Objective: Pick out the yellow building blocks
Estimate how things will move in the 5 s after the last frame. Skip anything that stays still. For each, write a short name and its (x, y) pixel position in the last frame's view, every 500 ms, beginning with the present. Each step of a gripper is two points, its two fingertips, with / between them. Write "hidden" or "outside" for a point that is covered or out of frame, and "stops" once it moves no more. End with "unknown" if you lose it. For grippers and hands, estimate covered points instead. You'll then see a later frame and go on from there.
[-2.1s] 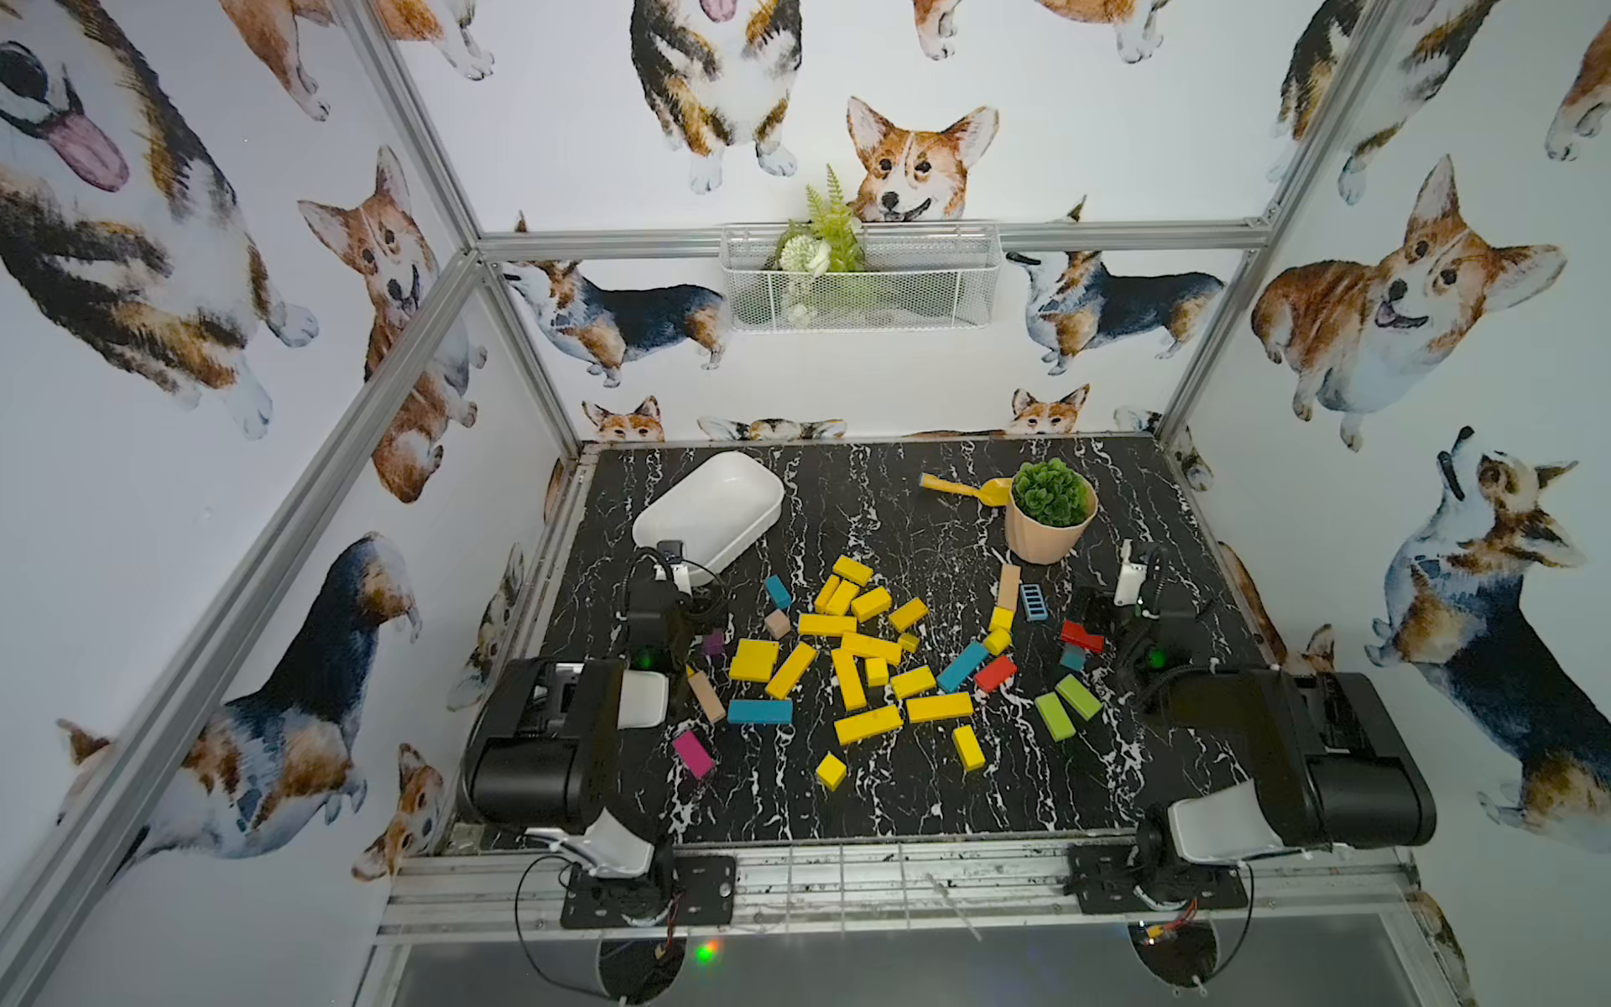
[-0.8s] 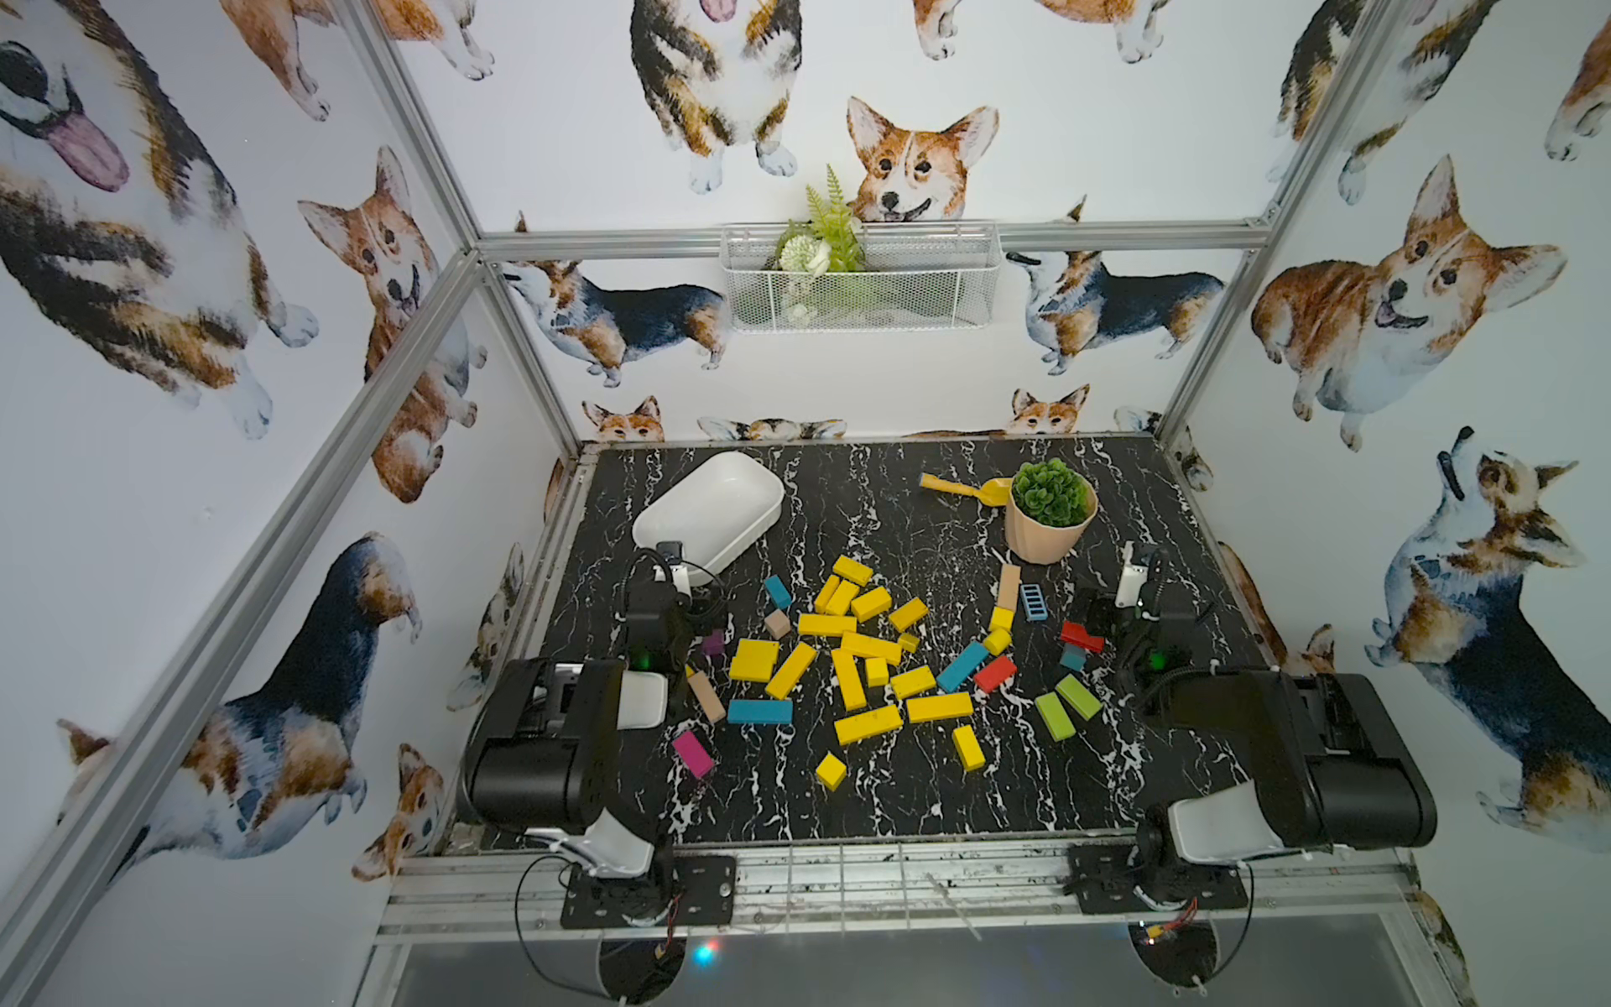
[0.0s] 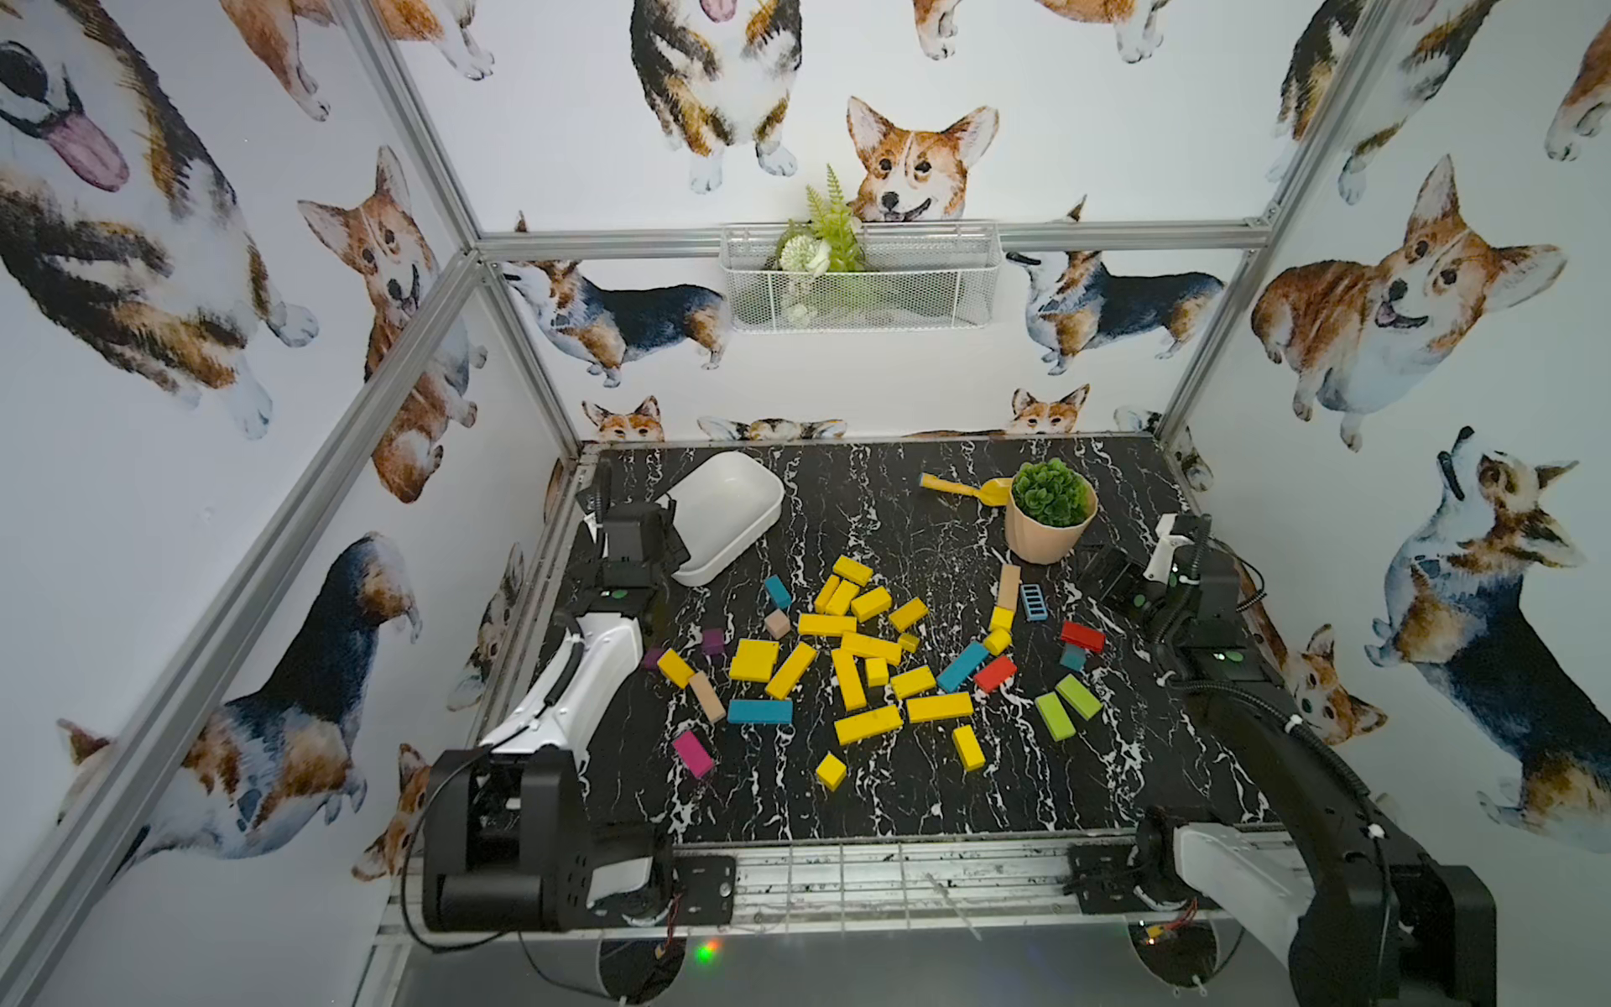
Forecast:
white plastic tub: (707, 516) (721, 517) (735, 518) (767, 527) (804, 538) (833, 546) stops
long yellow block: (868, 725) (868, 725) (868, 725) (868, 725) (868, 725) (868, 725) (866, 724) (864, 723) (857, 717) (848, 710) (851, 695)
left gripper: (619, 559)/(675, 559) (642, 551)/(680, 553) (665, 543)/(686, 547) (697, 546)/(714, 550) (732, 552)/(748, 555) (752, 564)/(770, 566) (711, 600)/(745, 602) (670, 637)/(720, 637) (653, 660)/(707, 660) (642, 680)/(697, 680) (642, 670)/(697, 670)
right gripper: (1110, 584)/(1153, 599) (1100, 605)/(1140, 620) (1089, 625)/(1128, 640) (1087, 629)/(1125, 644) (1087, 629)/(1125, 644) (1068, 635)/(1106, 650) (970, 661)/(1008, 677) (873, 687)/(911, 704) (846, 697)/(880, 707) (836, 702)/(866, 702) (838, 690)/(868, 690)

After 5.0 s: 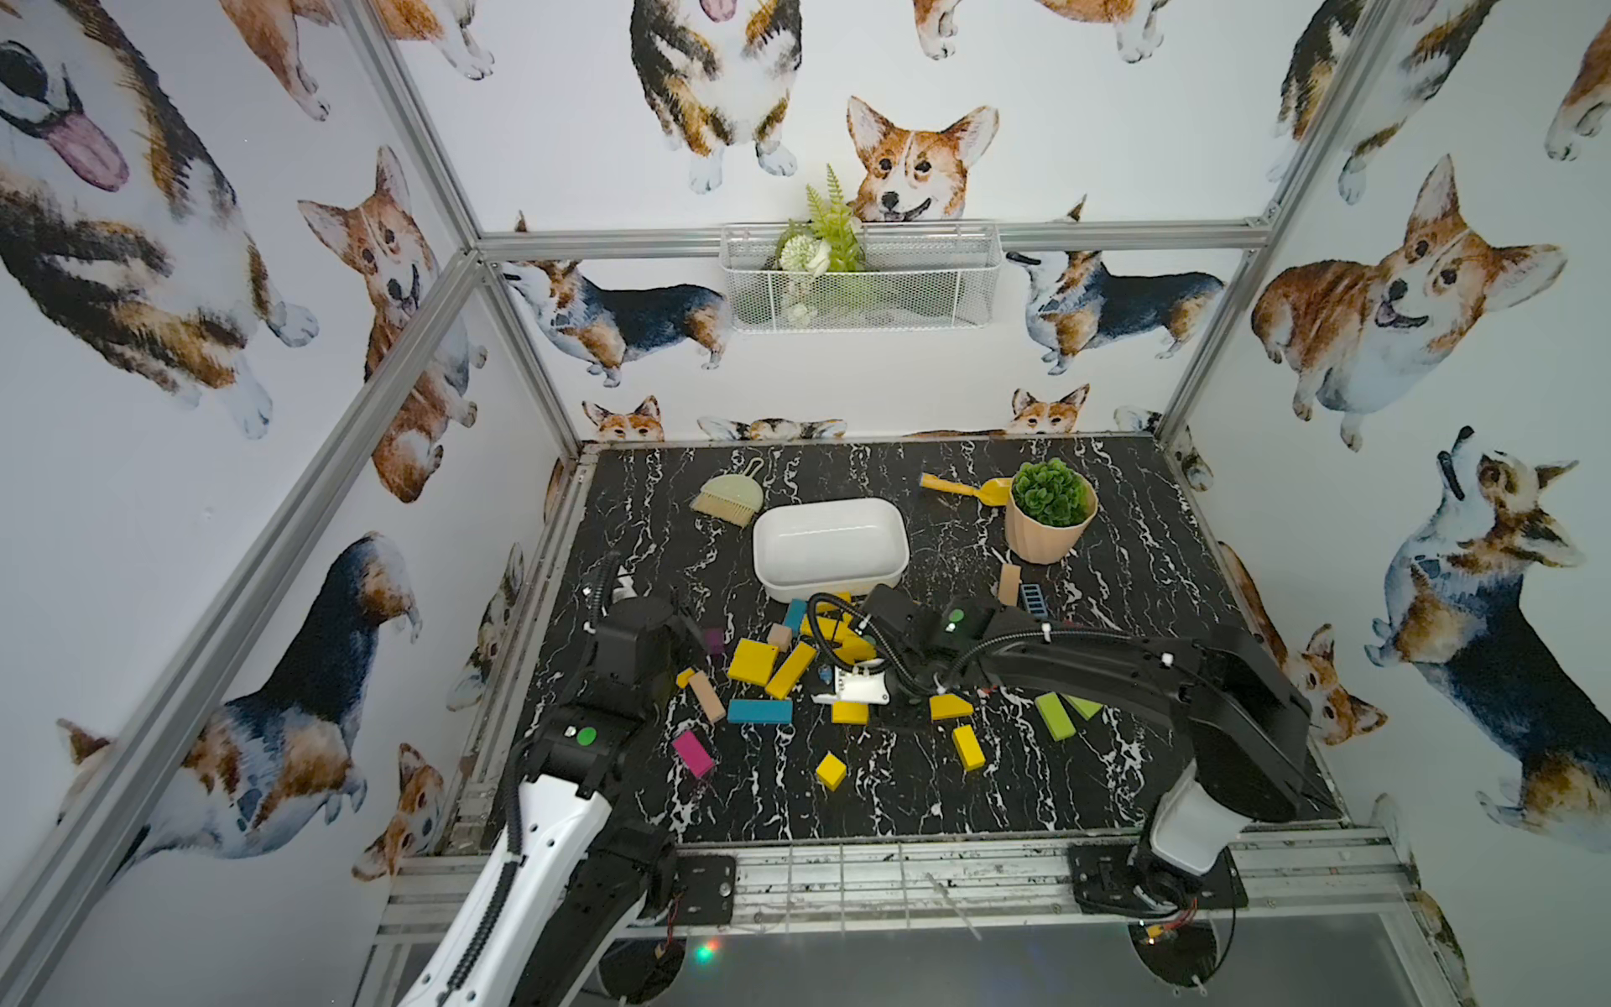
long yellow block: (851, 695) (846, 584) (852, 570) (858, 557) stops
long yellow block: (790, 670) (790, 670) (790, 670) (790, 670) (790, 670) (790, 670) (793, 670) (790, 670) (787, 670) (791, 652) (804, 608)
left gripper: (642, 670)/(697, 670) (647, 662)/(702, 662) (645, 666)/(700, 666) (643, 670)/(698, 670) (652, 652)/(707, 655) (773, 650)/(815, 670) (790, 652)/(826, 670) (787, 650)/(819, 665) (785, 648)/(812, 660) (787, 630)/(812, 638) (798, 587)/(823, 592)
right gripper: (838, 690)/(868, 690) (843, 607)/(871, 594) (844, 587)/(874, 577) (845, 567)/(877, 561) (843, 526)/(894, 524) (911, 597)/(957, 594) (967, 622)/(1009, 617) (970, 627)/(1013, 622) (974, 632)/(1017, 626) (981, 639)/(1024, 634) (992, 651)/(1035, 644)

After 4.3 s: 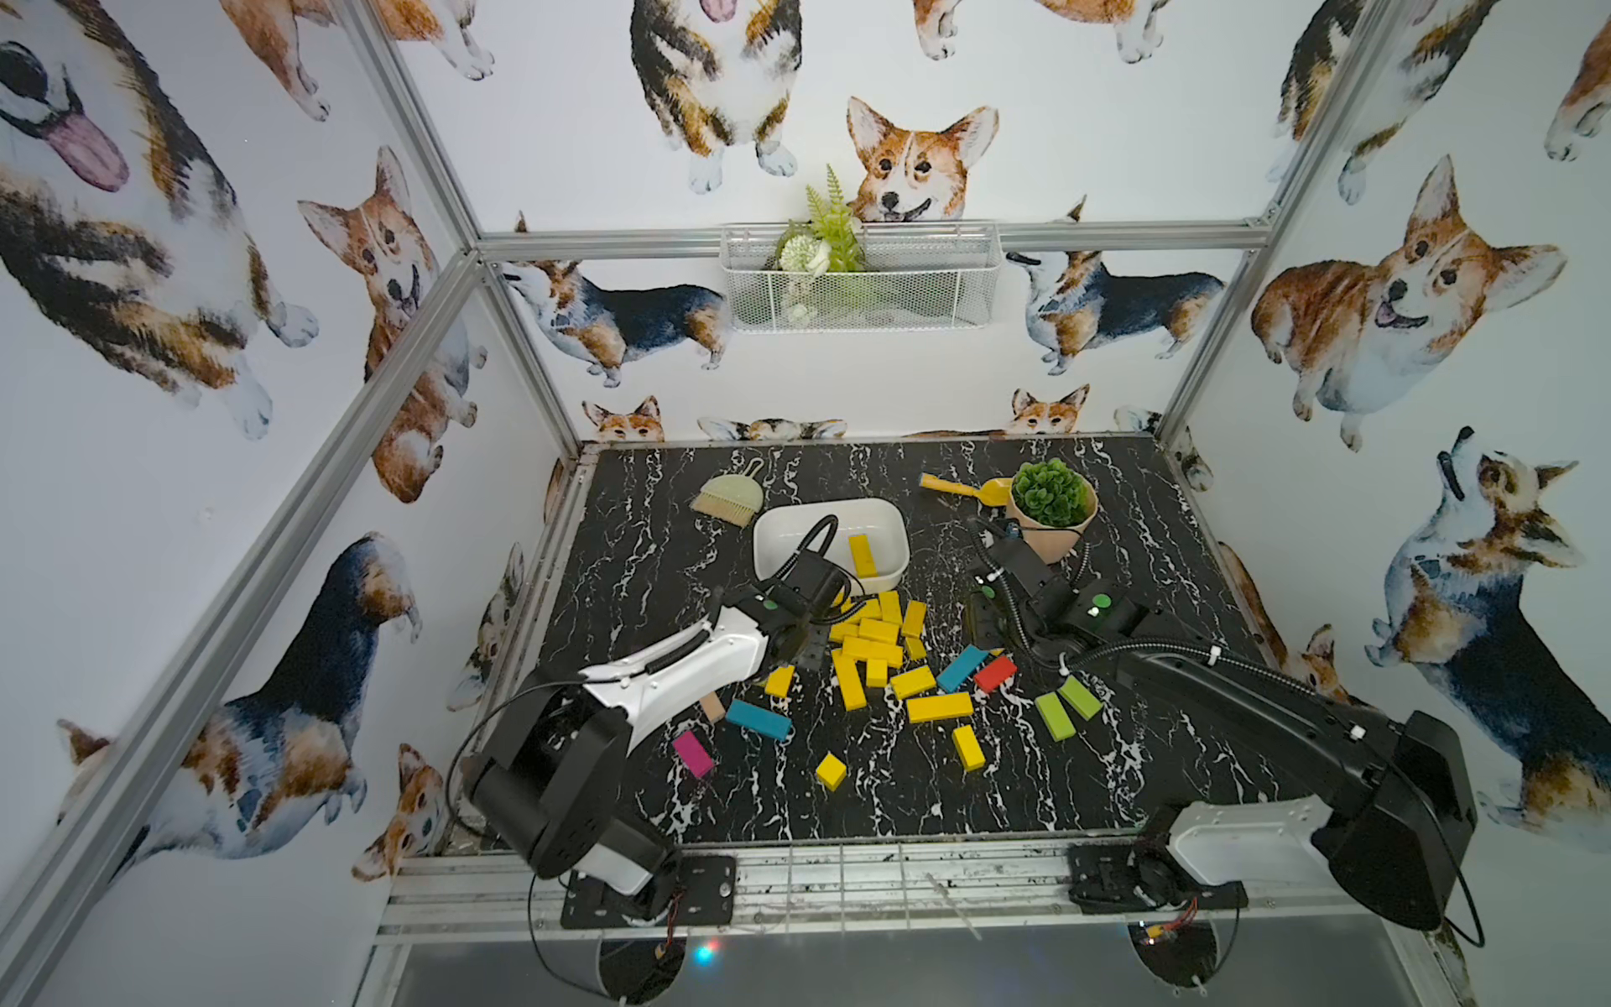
long yellow block: (785, 670) (799, 626) (812, 582) (823, 548) stops
left gripper: (783, 647)/(808, 657) (794, 604)/(819, 610) (804, 561)/(830, 564) (812, 528)/(839, 528) (805, 536)/(846, 536) (787, 526)/(835, 528) (727, 604)/(776, 612) (690, 667)/(740, 677) stops
right gripper: (977, 634)/(1019, 629) (987, 646)/(1030, 640) (998, 658)/(1041, 651) (1009, 669)/(1051, 661) (1017, 680)/(1060, 670) (985, 676)/(1028, 665) (915, 681)/(958, 670) (868, 687)/(906, 677) (863, 680)/(895, 675) (861, 674)/(890, 672) (856, 628)/(884, 626)

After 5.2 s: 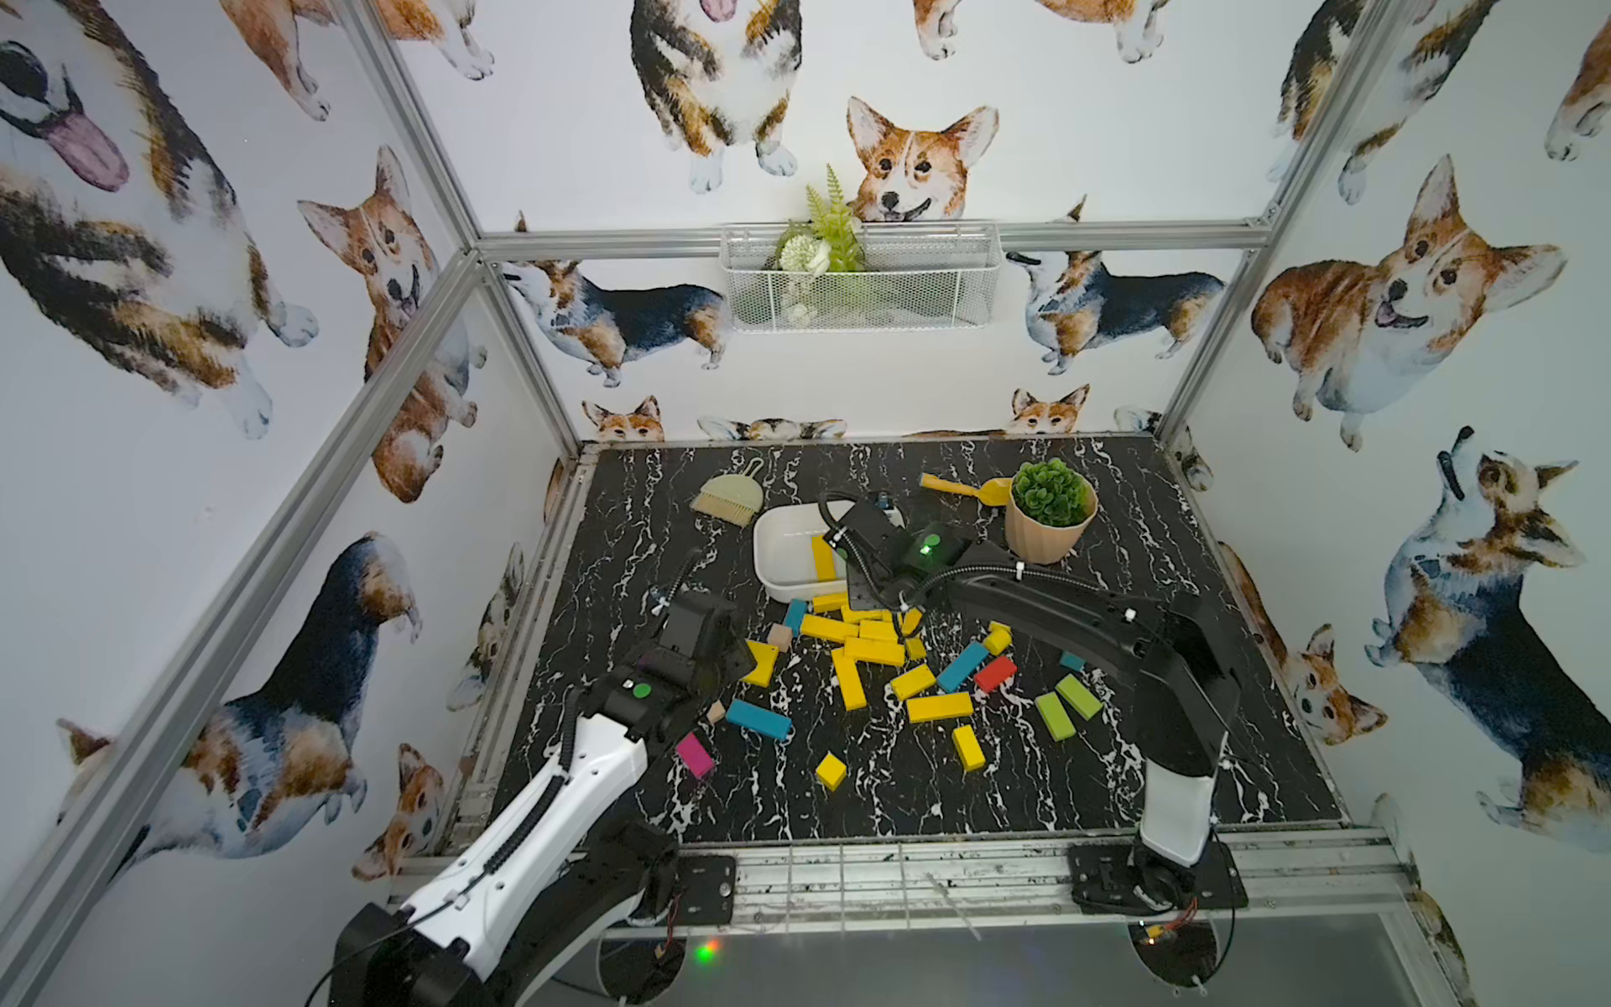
long yellow block: (848, 680) (848, 680) (848, 680) hidden hidden hidden hidden hidden hidden hidden (802, 555)
left gripper: (692, 672)/(743, 682) (688, 678)/(738, 689) (684, 685)/(734, 695) (722, 683)/(764, 701) (789, 676)/(816, 707) (856, 670)/(868, 712) (847, 672)/(864, 699) (835, 663)/(856, 677) (809, 610)/(832, 619) (793, 543)/(818, 547) (791, 550)/(818, 553)
right gripper: (853, 599)/(881, 597) (844, 577)/(872, 575) (834, 555)/(862, 553) (863, 565)/(892, 562) (916, 597)/(948, 592) (969, 629)/(1004, 622) (969, 629)/(1004, 622) (969, 629)/(1004, 622) (970, 630)/(1005, 623) (976, 636)/(1011, 628) (982, 642)/(1017, 634)

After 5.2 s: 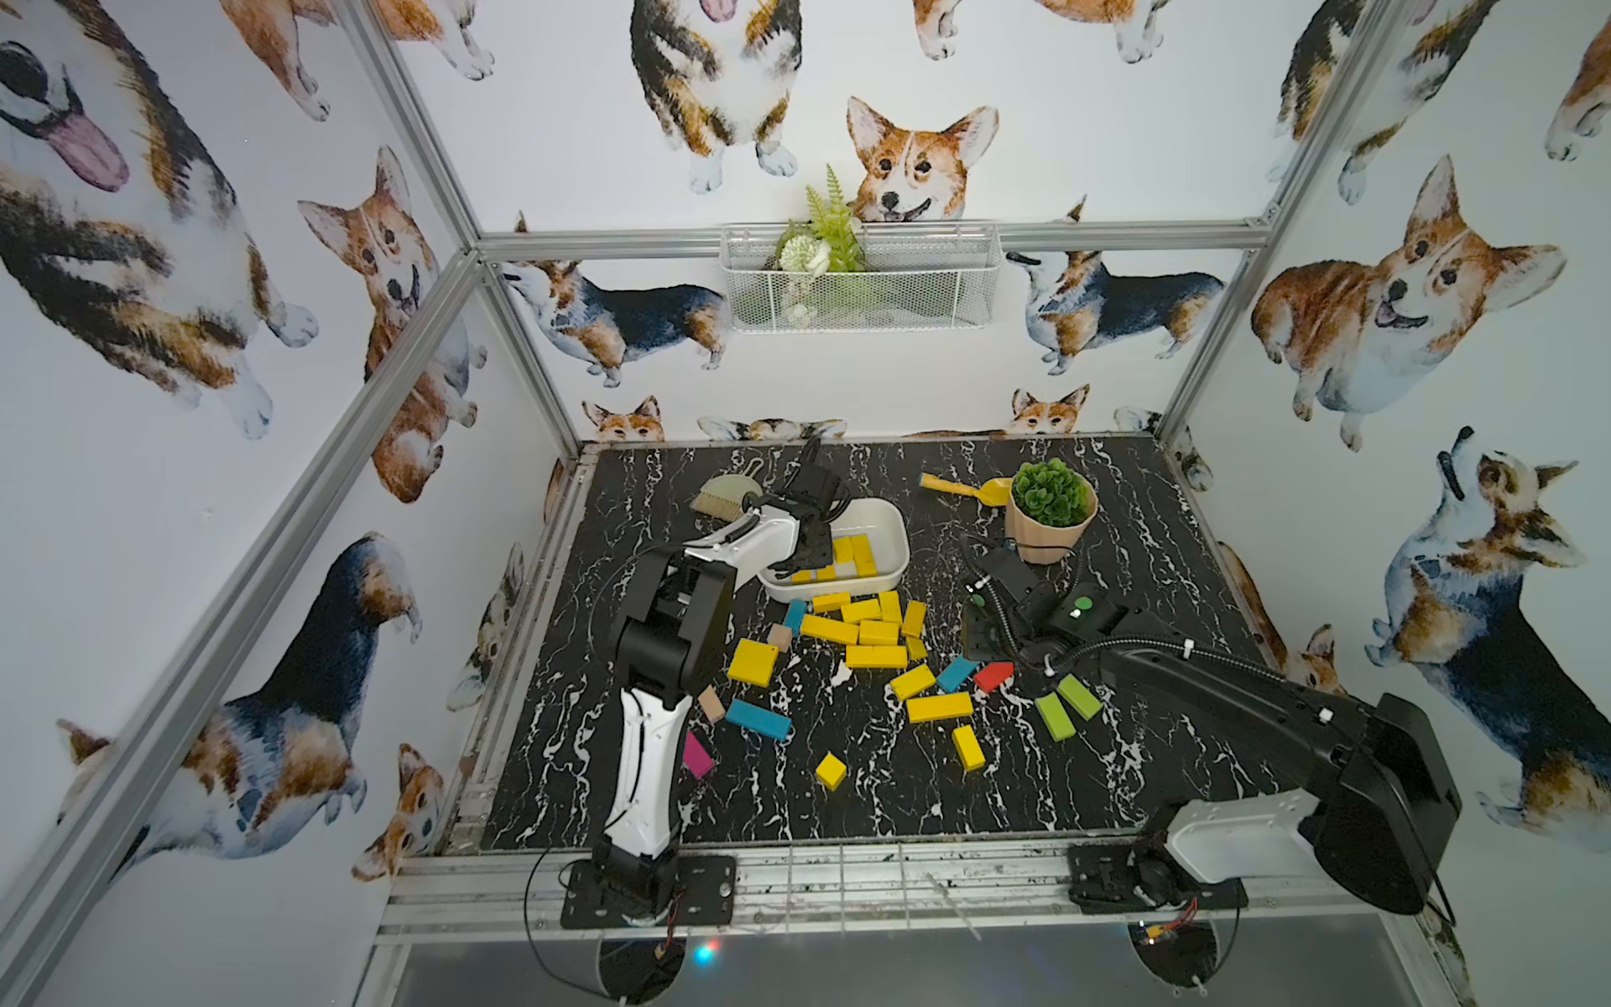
small yellow cube: (831, 770) (831, 770) hidden hidden hidden hidden hidden hidden hidden hidden (883, 541)
left gripper: (788, 554)/(823, 556) (773, 531)/(813, 536) (669, 580)/(709, 583) (628, 613)/(668, 616) (624, 622)/(665, 624) (631, 630)/(671, 633) (632, 634)/(672, 637) (636, 639)/(676, 641) (643, 640)/(685, 643) (654, 641)/(697, 645) (666, 644)/(707, 651)
right gripper: (982, 642)/(1017, 634) (929, 677)/(969, 667) (844, 753)/(882, 737) (815, 780)/(848, 760) (817, 780)/(844, 760) (824, 728)/(850, 710) (850, 591)/(877, 580) (858, 557)/(885, 549) (859, 543)/(892, 535) (878, 574)/(914, 565) (908, 611)/(943, 600)

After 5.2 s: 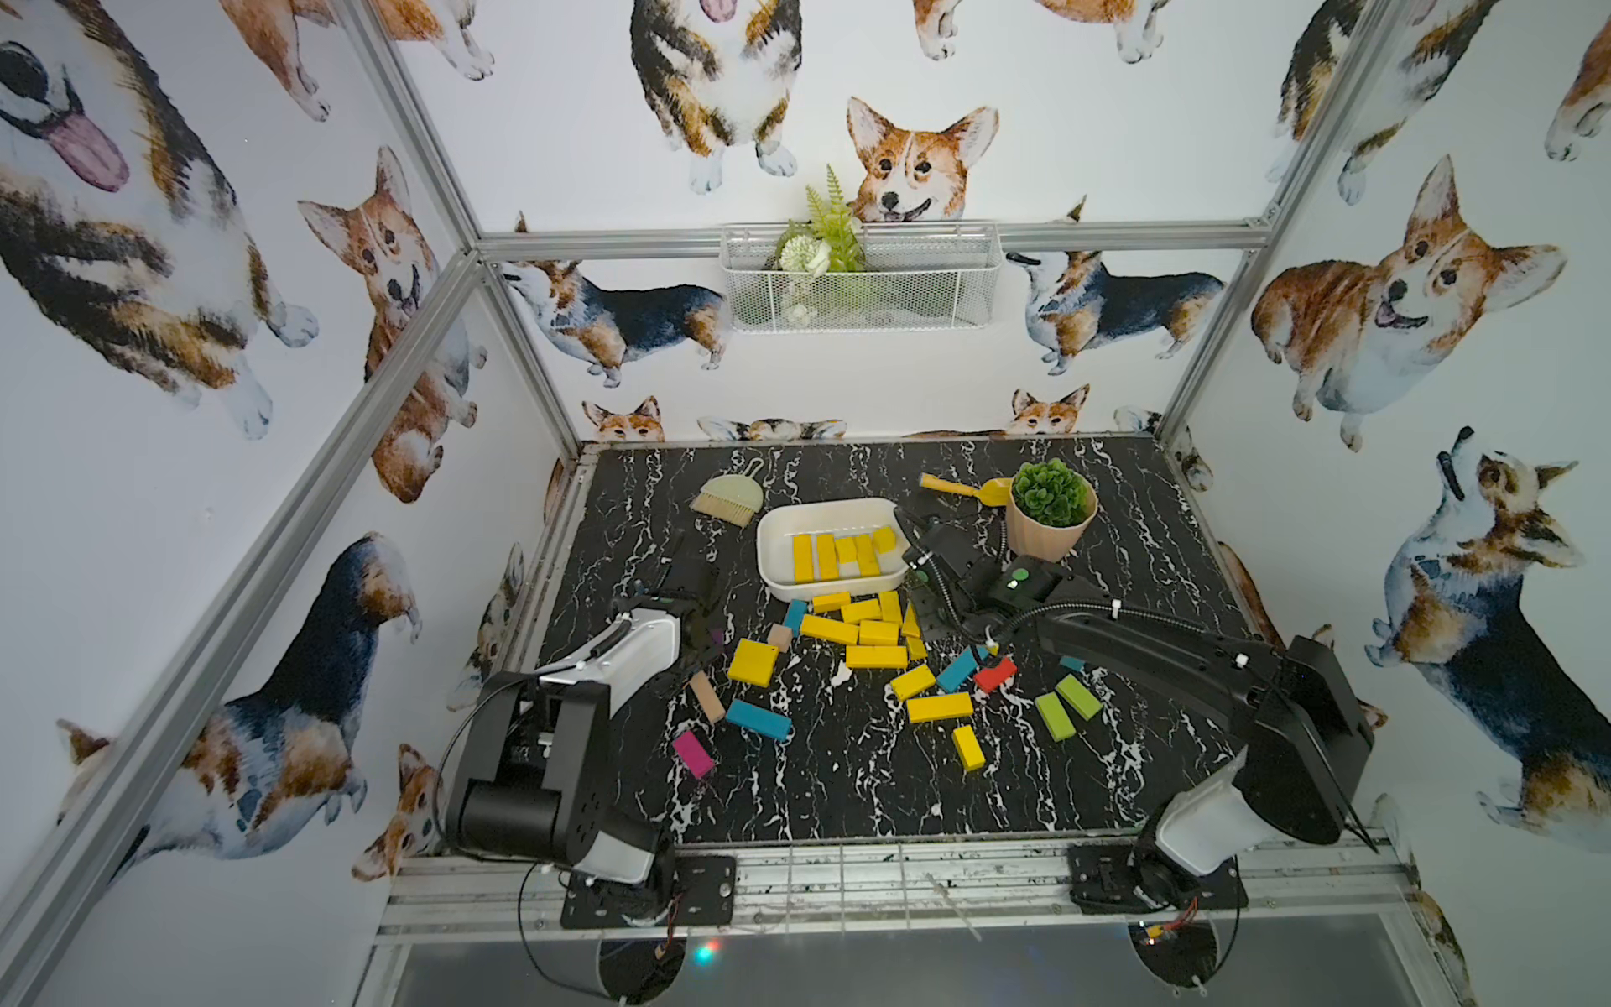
left gripper: (670, 647)/(710, 655) (675, 650)/(700, 660) (702, 582)/(728, 589) (778, 539)/(803, 544) (789, 539)/(818, 544) (780, 539)/(818, 544) (755, 554)/(796, 561) (712, 614)/(753, 624) (702, 630)/(742, 640) (692, 646)/(732, 656) (682, 670)/(722, 680)
right gripper: (921, 622)/(957, 612) (929, 624)/(964, 614) (936, 627)/(972, 617) (943, 633)/(978, 623) (950, 642)/(985, 632) (959, 655)/(994, 644) (954, 745)/(997, 733) (949, 763)/(992, 753) (934, 709)/(970, 700) (919, 655)/(948, 647) (868, 561)/(896, 554)

